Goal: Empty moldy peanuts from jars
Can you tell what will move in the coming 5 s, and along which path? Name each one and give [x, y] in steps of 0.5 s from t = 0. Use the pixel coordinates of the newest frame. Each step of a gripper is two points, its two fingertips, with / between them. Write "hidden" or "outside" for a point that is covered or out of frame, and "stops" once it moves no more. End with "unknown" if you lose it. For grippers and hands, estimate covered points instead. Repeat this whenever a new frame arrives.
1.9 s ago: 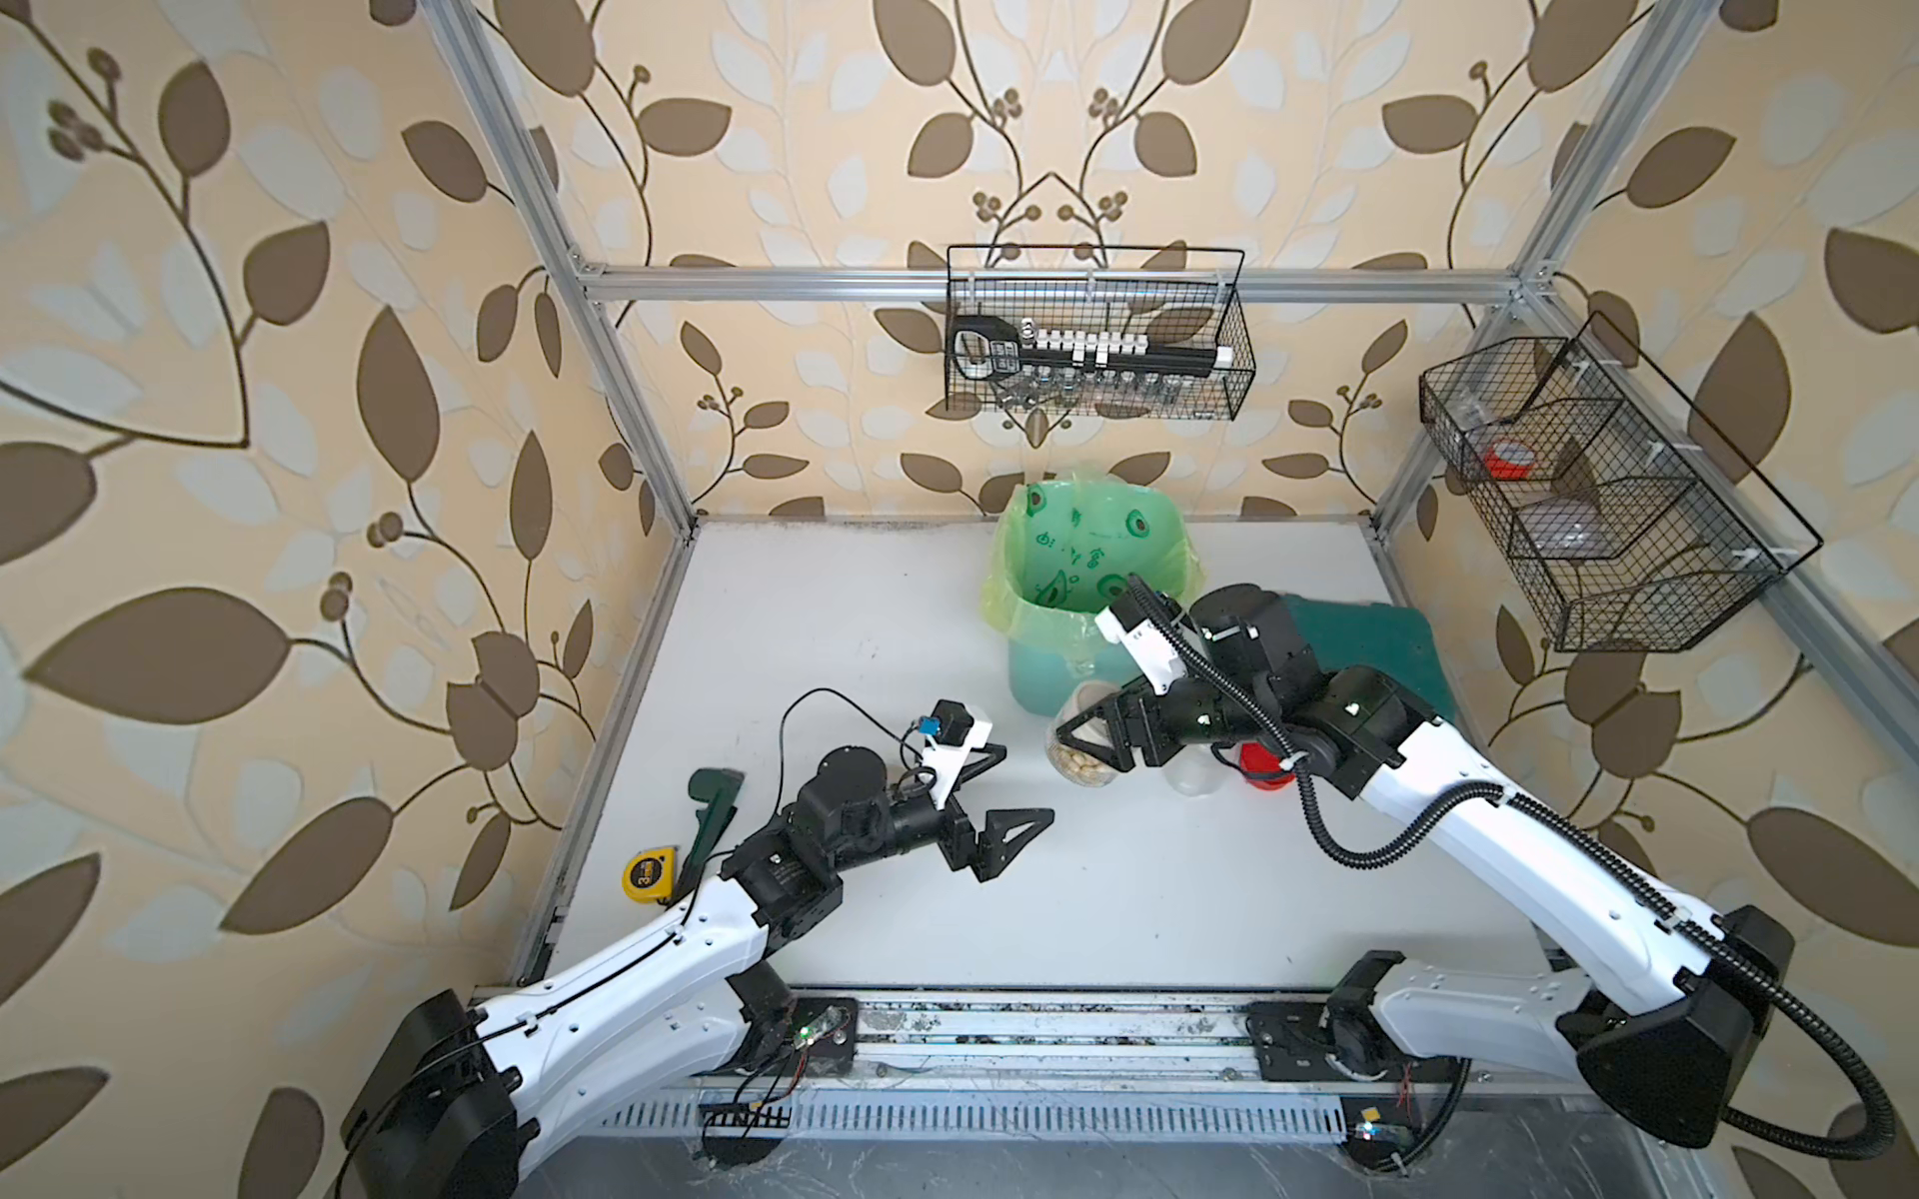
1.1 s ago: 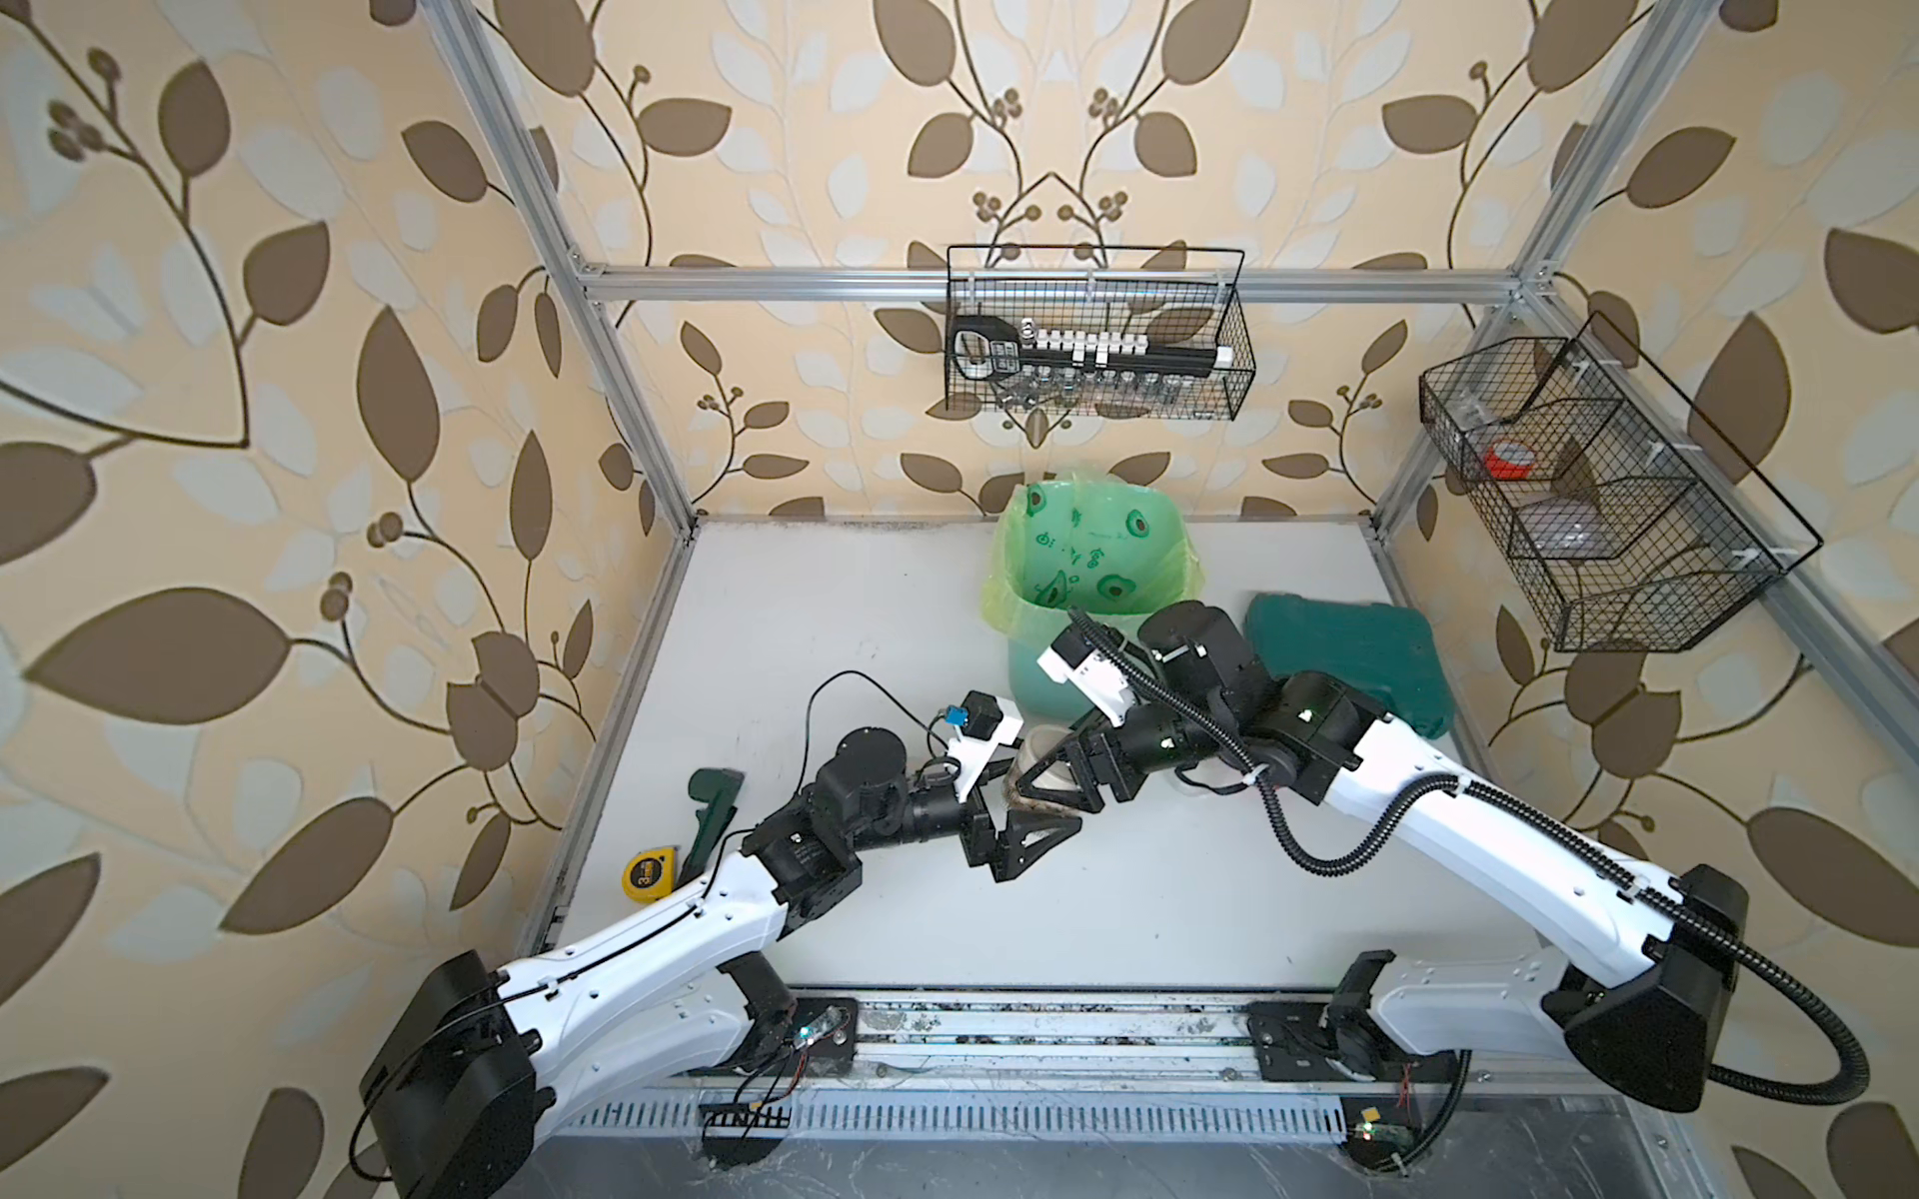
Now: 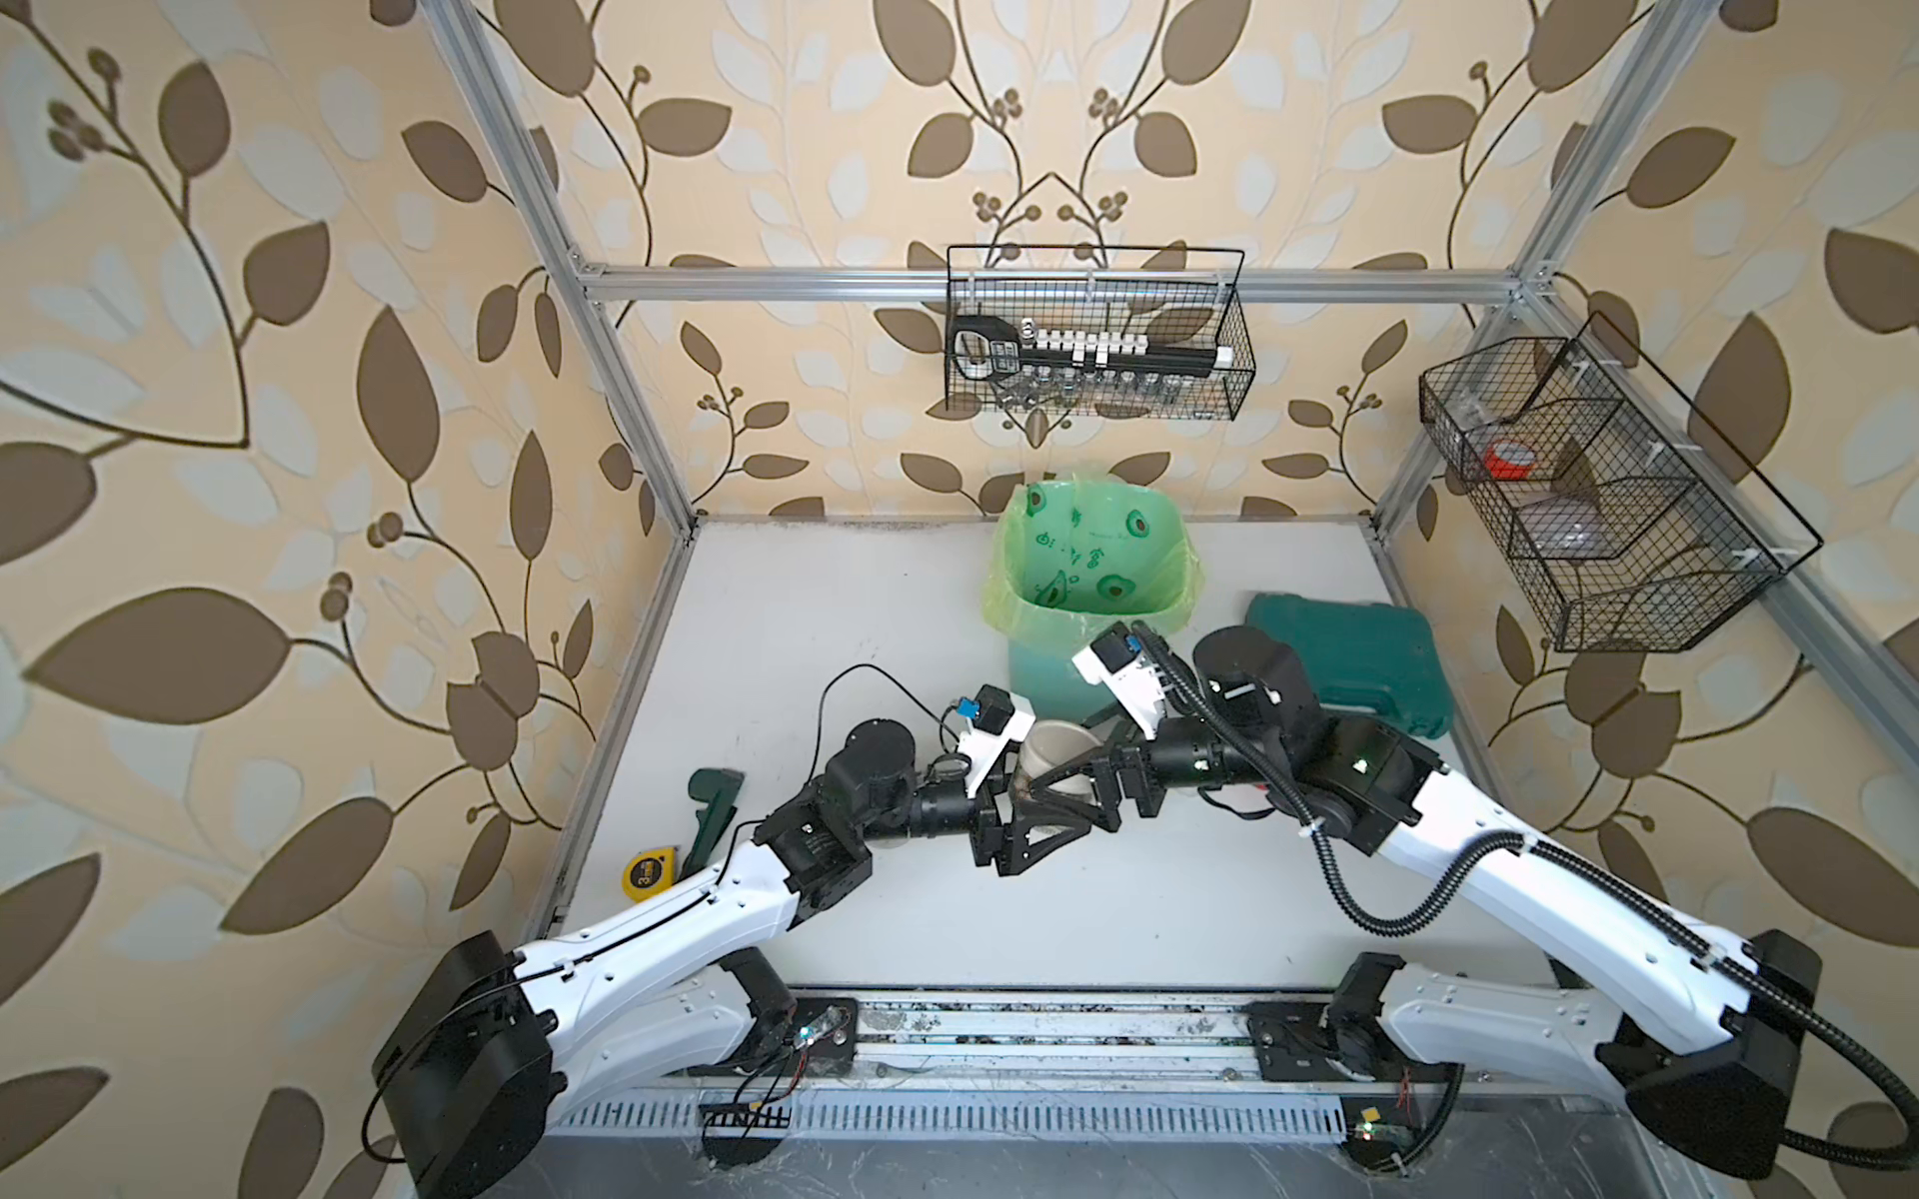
clear jar of peanuts: [1052, 773] [1046, 767] [1043, 767] [1039, 761] [1035, 754] [1024, 749] [1017, 743] [1013, 740] [1013, 740] [1022, 754] [1029, 763]
beige jar lid: [1059, 746] [1052, 740] [1046, 740] [1041, 734] [1036, 727] [1024, 718] [1014, 711] [1012, 707] [1016, 710] [1031, 722] [1043, 730]
robot's left gripper: [1063, 763]/[1086, 820] [1059, 760]/[1083, 812] [1057, 763]/[1082, 814] [1035, 754]/[1066, 811] [1031, 733]/[1067, 789] [1019, 724]/[1058, 780] [1014, 715]/[1054, 771] [1016, 715]/[1056, 770] [1019, 718]/[1057, 775] [1022, 726]/[1059, 783] [1049, 745]/[1069, 814]
robot's right gripper: [1032, 788]/[1065, 740] [1043, 769]/[1068, 736] [1039, 771]/[1065, 738] [1068, 790]/[1096, 732] [1019, 771]/[1059, 717] [994, 745]/[1057, 697] [983, 749]/[1035, 710] [973, 746]/[1036, 699] [973, 737]/[1034, 693] [981, 742]/[1032, 701] [1026, 775]/[1041, 723]

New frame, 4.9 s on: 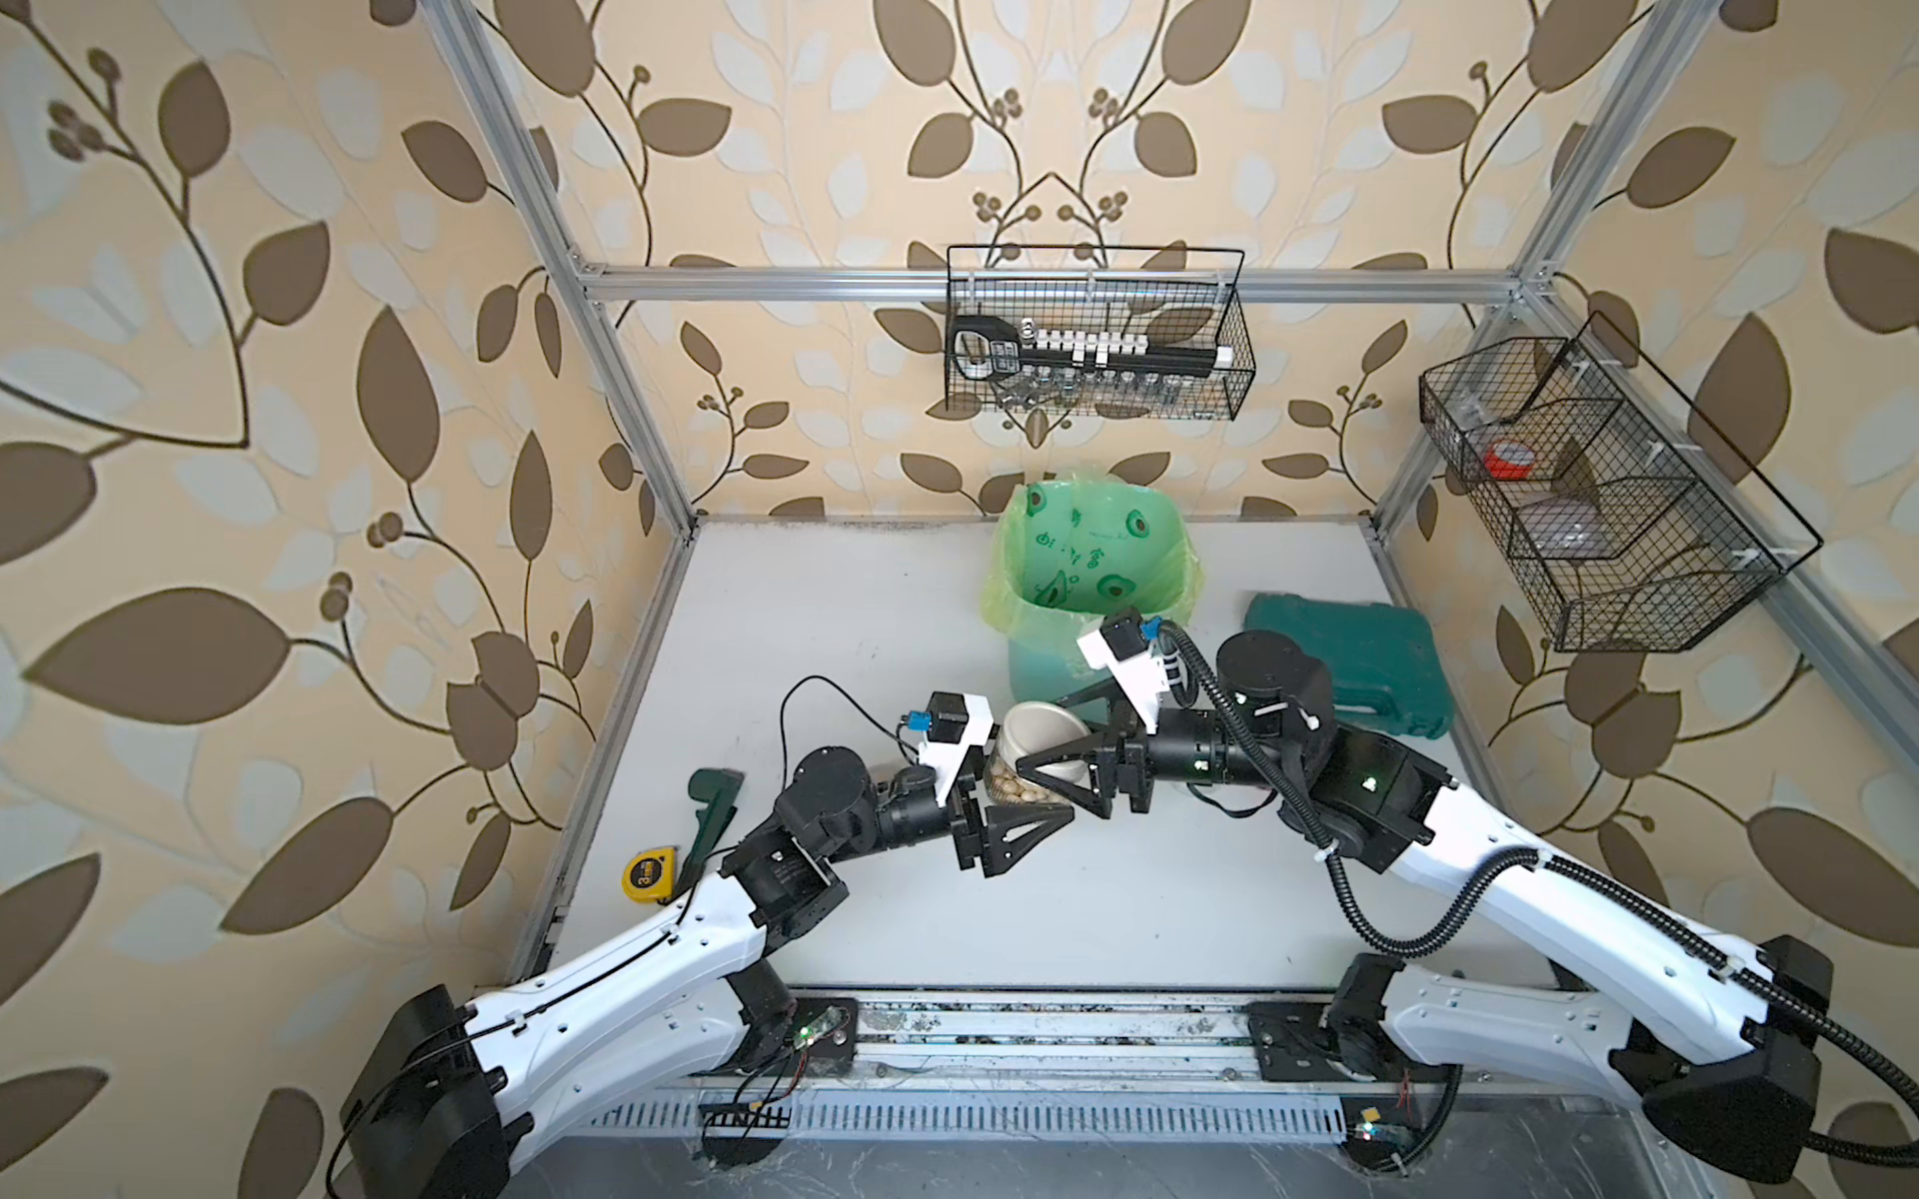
clear jar of peanuts: [1028, 764] [1030, 757] [1032, 750] [1035, 743] [1016, 745] [1004, 745] [1003, 743] [1003, 745] [998, 745] stops
beige jar lid: [1043, 731] [1043, 724] [1043, 717] [1043, 710] [1021, 712] [1007, 712] [1006, 708] [1006, 711] [1001, 712] stops
robot's left gripper: [1043, 738]/[1068, 805] [1066, 763]/[1073, 837] [1066, 774]/[1068, 852] [1050, 715]/[1077, 785] [1007, 711]/[1050, 771] [1001, 713]/[1045, 771] stops
robot's right gripper: [1020, 766]/[1041, 718] [1030, 797]/[1025, 735] [1032, 826]/[1012, 746] [1040, 751]/[1062, 672] [1074, 754]/[1114, 681] [1001, 787]/[1050, 712] [984, 753]/[1042, 690] [976, 747]/[1038, 690] [986, 746]/[1047, 688] [1001, 745]/[1062, 686] [1041, 738]/[1102, 680]

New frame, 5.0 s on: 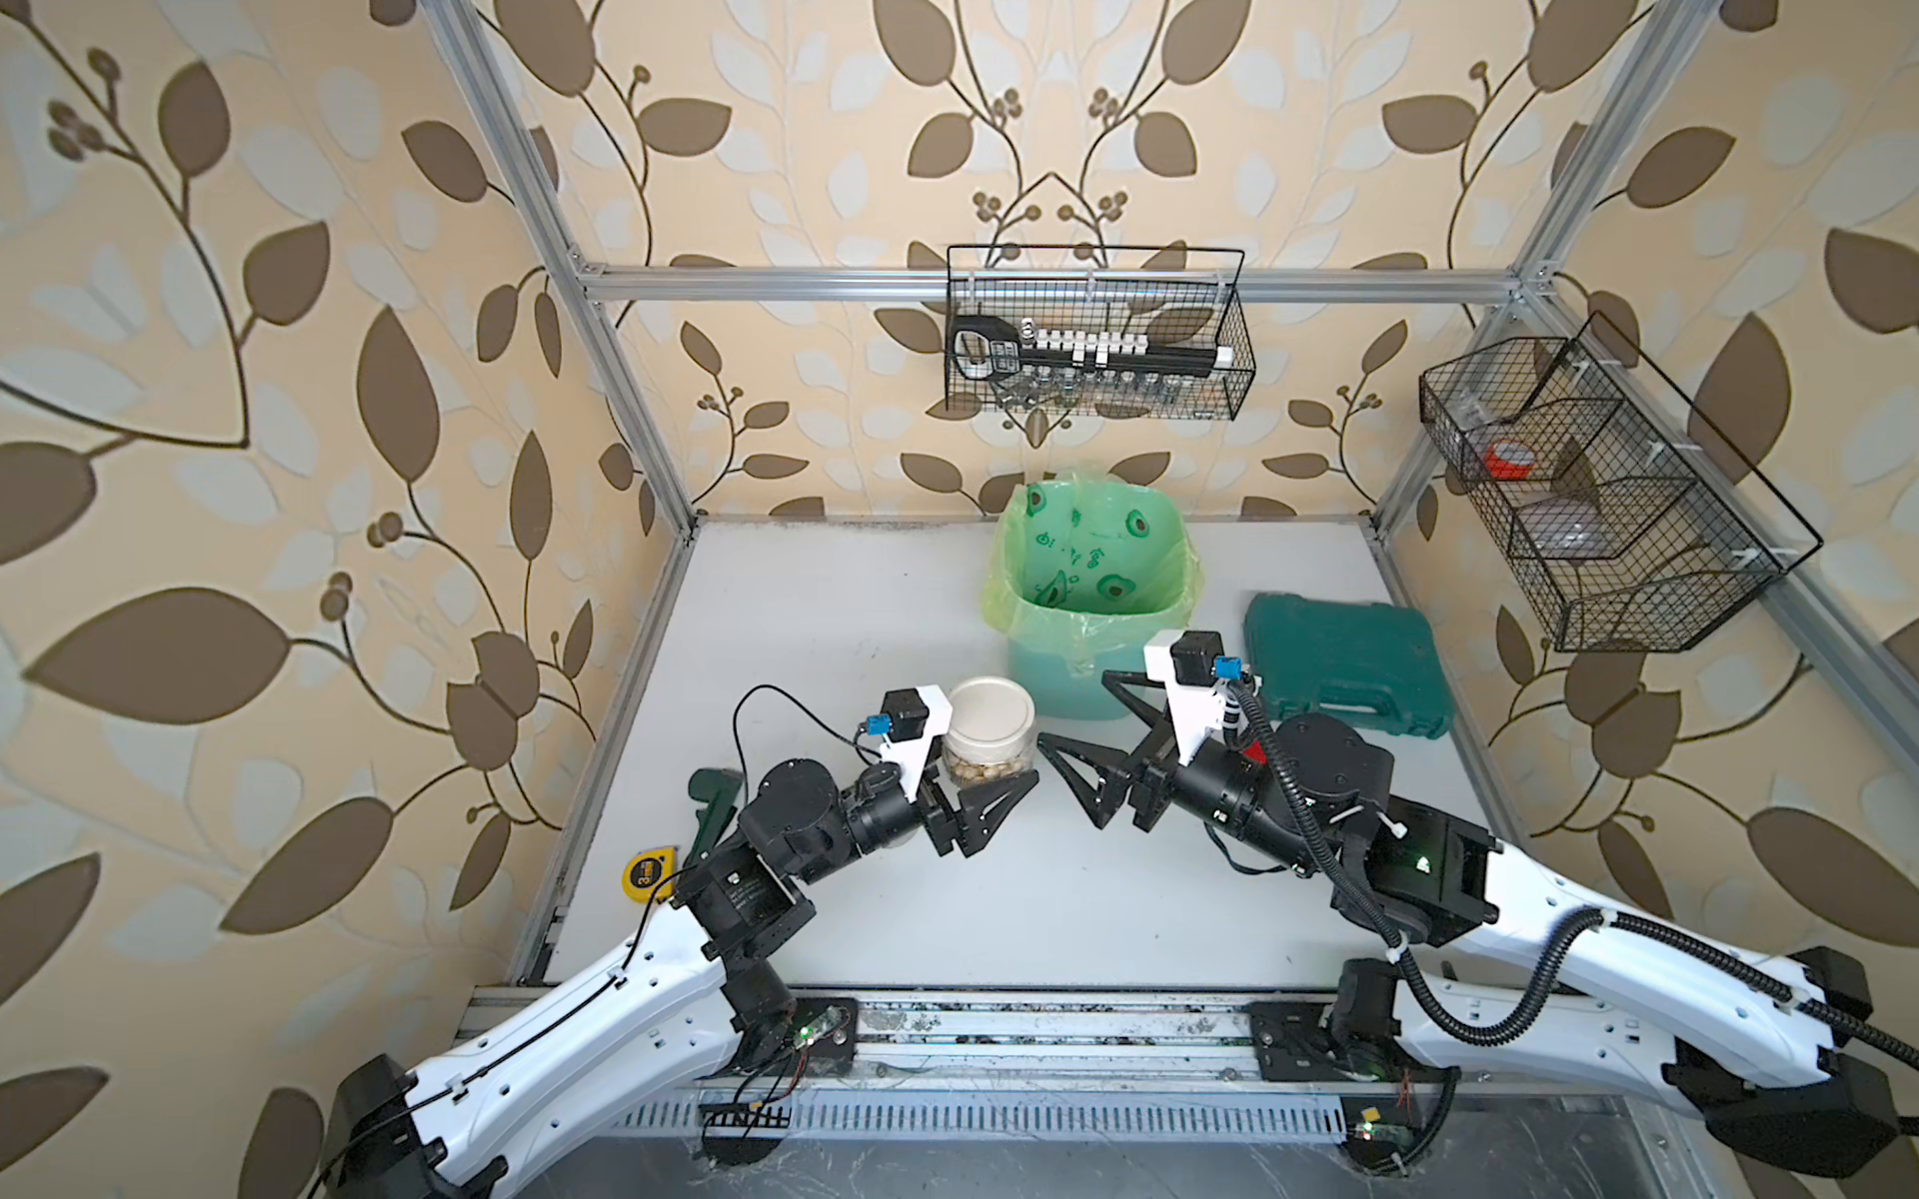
clear jar of peanuts: [987, 740] [993, 740] [989, 740] [1000, 743] [1010, 742] [1023, 734] [1027, 737] [1022, 742] [1021, 745] [1031, 736] [1043, 721]
beige jar lid: [989, 710] [996, 710] [993, 710] [1003, 713] [1014, 712] [1033, 704] [1035, 709] [1030, 717] [1028, 721] [1039, 712] [1050, 699]
robot's left gripper: [991, 711]/[1034, 772] [993, 712]/[1036, 773] [992, 711]/[1036, 770] [998, 715]/[1042, 771] [1004, 715]/[1048, 769] [1024, 709]/[1068, 761] [1026, 716]/[1067, 773] [1019, 728]/[1060, 782] [1023, 732]/[1062, 787] [1031, 722]/[1071, 776] [1045, 707]/[1085, 758]
robot's right gripper: [1041, 738]/[1102, 680] [1046, 739]/[1108, 682] [1043, 739]/[1103, 683] [1001, 765]/[1055, 701] [1002, 751]/[1059, 689] [1053, 713]/[1110, 658] [1018, 735]/[1076, 676] [1015, 761]/[1072, 692] [1018, 808]/[1078, 725] [1031, 799]/[1099, 717] [1022, 782]/[1096, 705]

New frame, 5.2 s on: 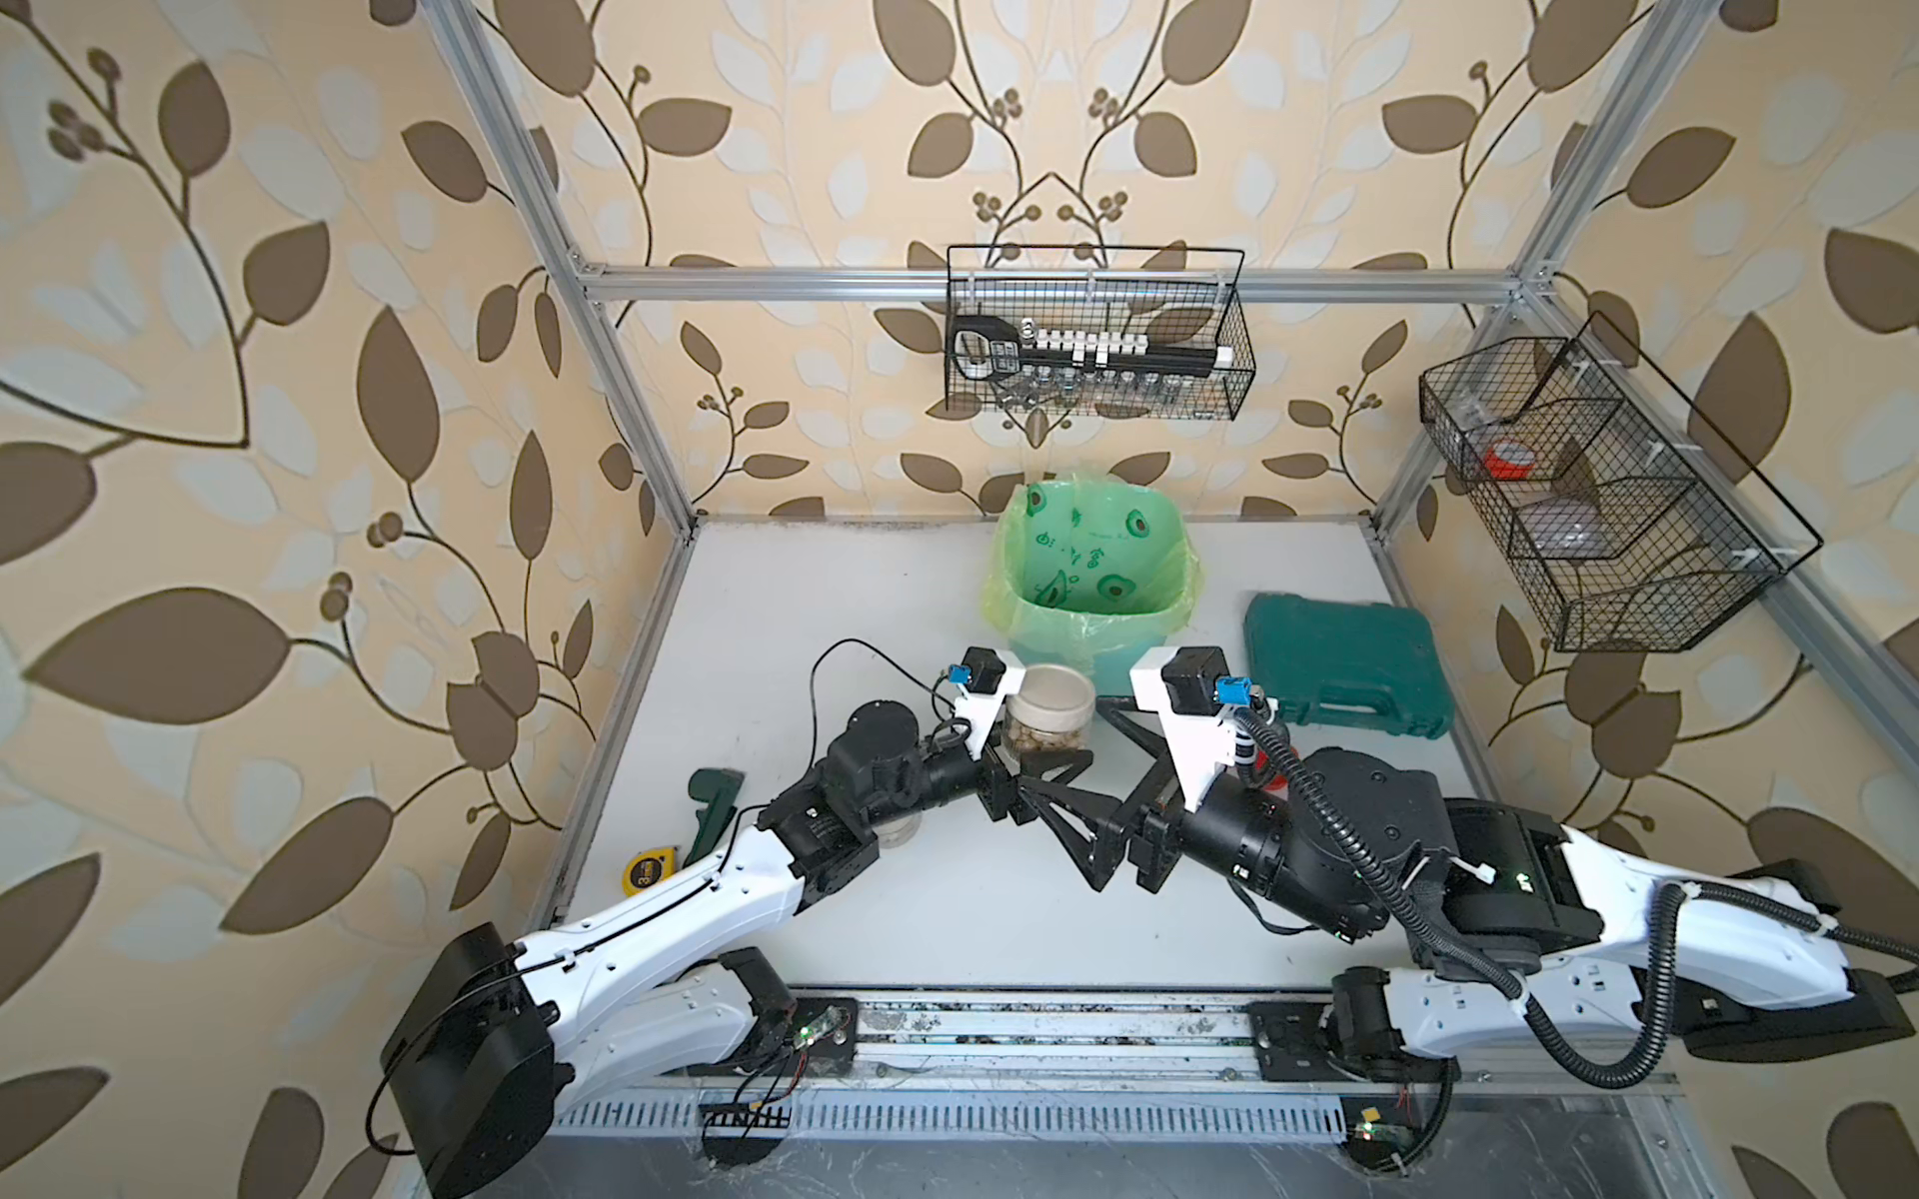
robot's right gripper: [1023, 784]/[1095, 708] [1033, 787]/[1104, 707] [1059, 809]/[1126, 723] [1025, 810]/[1096, 728] [1004, 754]/[1072, 696] [1017, 737]/[1085, 687] [1078, 739]/[1143, 695] [1024, 760]/[1086, 703] [1019, 759]/[1078, 696] [984, 746]/[1050, 690] [997, 749]/[1063, 697]

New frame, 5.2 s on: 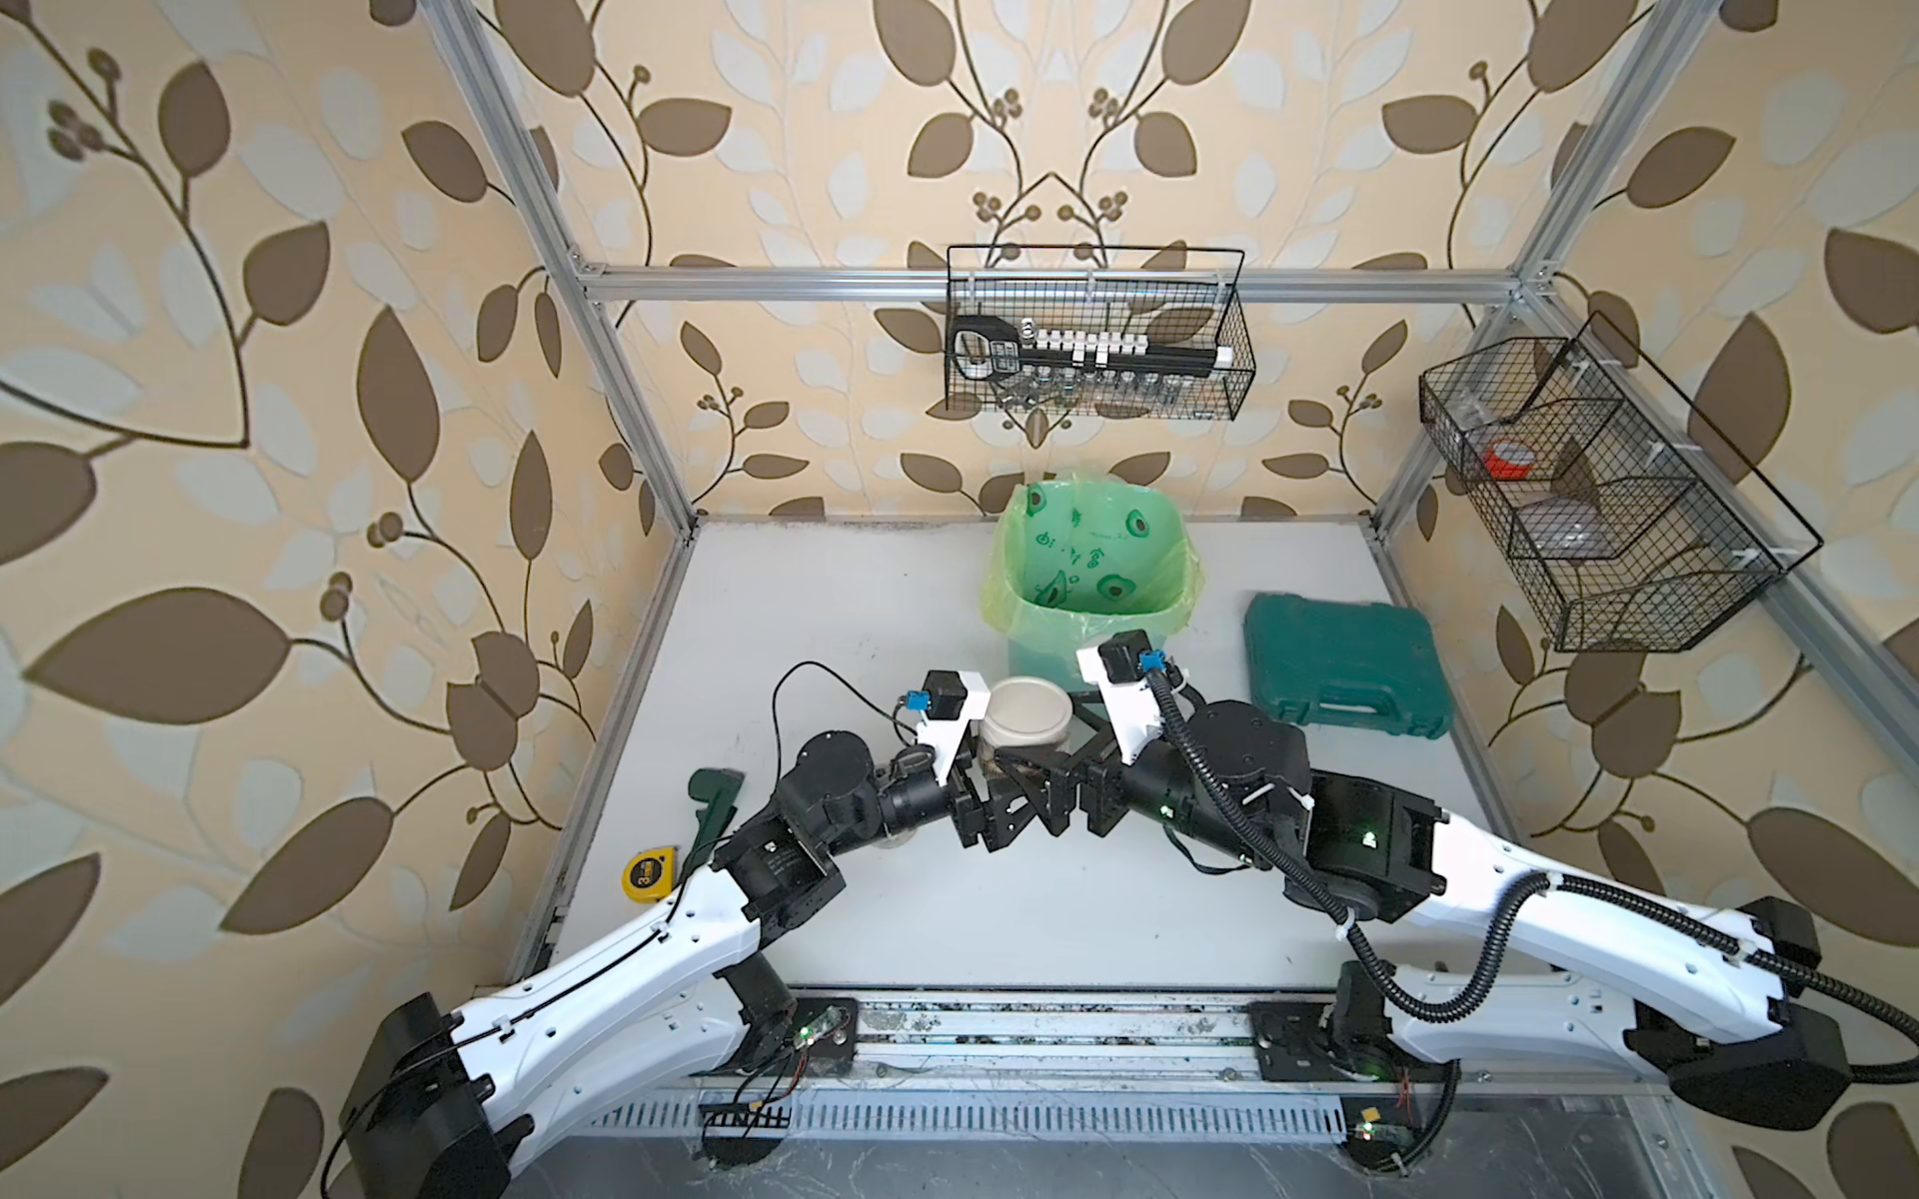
clear jar of peanuts: [1026, 737] [1022, 737] [1019, 740] [1016, 743] [1013, 746] [1016, 749] [1018, 749] [1016, 749] [1006, 740] [994, 738] [980, 743]
beige jar lid: [1026, 710] [1022, 707] [1020, 710] [1018, 713] [1016, 716] [1021, 716] [1038, 716] [1091, 709] [1183, 728] [1229, 767] [1238, 806]
robot's left gripper: [1031, 717]/[1066, 776] [1029, 716]/[1064, 776] [1021, 715]/[1057, 775] [1020, 716]/[1056, 777] [1023, 722]/[1057, 784] [1027, 726]/[1060, 791] [1031, 728]/[1061, 795] [1034, 738]/[1064, 803] [1005, 714]/[1046, 775] [991, 722]/[1037, 778] [979, 722]/[1025, 779]
robot's right gripper: [999, 754]/[1065, 702] [995, 743]/[1060, 695] [1051, 748]/[1111, 705] [1052, 762]/[1098, 702] [999, 768]/[1045, 704] [992, 755]/[1032, 703] [1004, 754]/[1038, 706] [1057, 745]/[1081, 692] [1147, 756]/[1189, 722] [1214, 776]/[1267, 763] [1205, 810]/[1259, 814]

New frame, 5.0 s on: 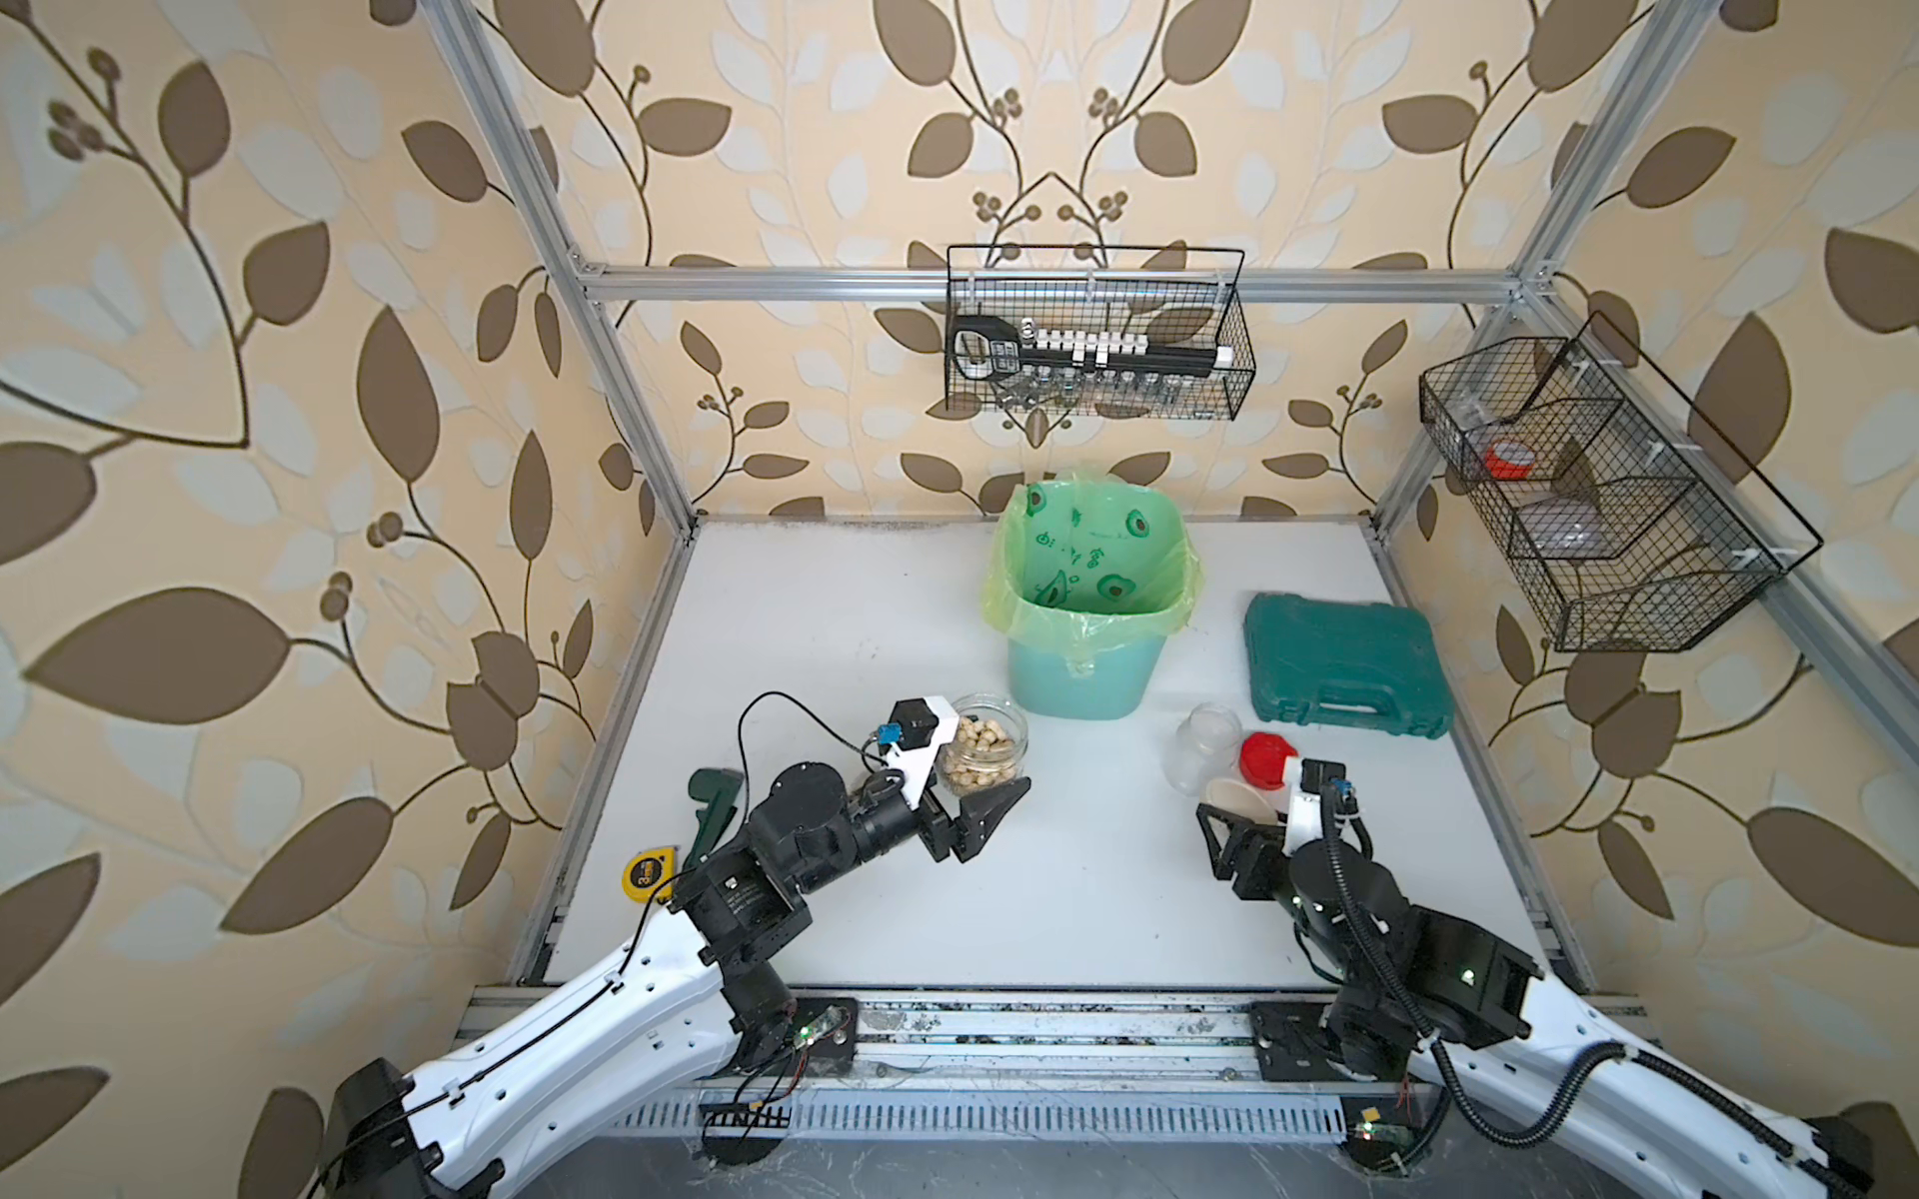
beige jar lid: [1238, 806] [1256, 834] [1266, 846] stops
robot's right gripper: [1205, 810]/[1259, 814] [1215, 815]/[1266, 836] [1257, 824]/[1310, 860] [1254, 820]/[1321, 869] [1255, 798]/[1321, 846] [1245, 766]/[1316, 799] [1173, 743]/[1238, 742] [1094, 762]/[1106, 764] [1052, 746]/[1049, 770] [1006, 725]/[1008, 758] [979, 729]/[987, 765]

